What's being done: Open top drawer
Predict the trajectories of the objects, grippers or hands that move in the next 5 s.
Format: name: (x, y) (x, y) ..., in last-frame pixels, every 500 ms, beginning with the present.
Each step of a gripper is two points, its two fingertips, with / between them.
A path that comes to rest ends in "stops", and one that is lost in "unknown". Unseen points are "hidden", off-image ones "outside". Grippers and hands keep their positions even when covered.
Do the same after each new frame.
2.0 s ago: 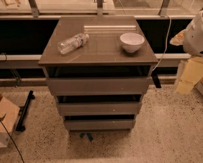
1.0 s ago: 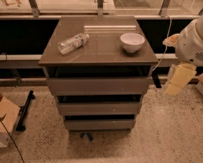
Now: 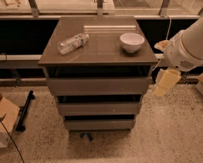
robot gripper with yellow fingers: (155, 46)/(154, 97) (148, 51)/(143, 99) (142, 53)/(133, 97) (142, 57)/(131, 97) (144, 60)/(133, 99) (143, 63)/(132, 101) (143, 66)/(131, 102) (141, 68)/(129, 102) (139, 70)/(126, 101) (136, 71)/(124, 100) (133, 72)/(121, 98)

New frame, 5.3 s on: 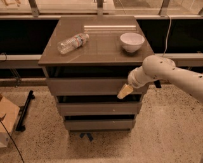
gray top drawer: (99, 81) (98, 83) (98, 84) (98, 85) (98, 85) (98, 85) (98, 85) (98, 85) (98, 86) stops
robot gripper with yellow fingers: (130, 73)/(120, 97) (130, 75)/(122, 94) (129, 78)/(124, 90) (129, 79)/(125, 89) (129, 79)/(124, 93) (129, 78)/(122, 99) (131, 77)/(123, 101) (131, 79)/(125, 99) (130, 81)/(127, 92) (131, 79)/(126, 101) (131, 78)/(126, 105)

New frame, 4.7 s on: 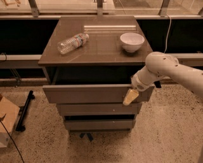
gray top drawer: (98, 87) (98, 87) (98, 87) (98, 87) (99, 89) (98, 90) (98, 92) stops
robot gripper with yellow fingers: (131, 78)/(125, 104) (131, 78)/(127, 106) (129, 80)/(131, 109) (130, 82)/(133, 111) (130, 87)/(132, 107) (130, 89)/(131, 101) (130, 92)/(132, 100) (131, 93)/(134, 105) (131, 93)/(136, 111) (133, 93)/(139, 116) (138, 95)/(144, 123)

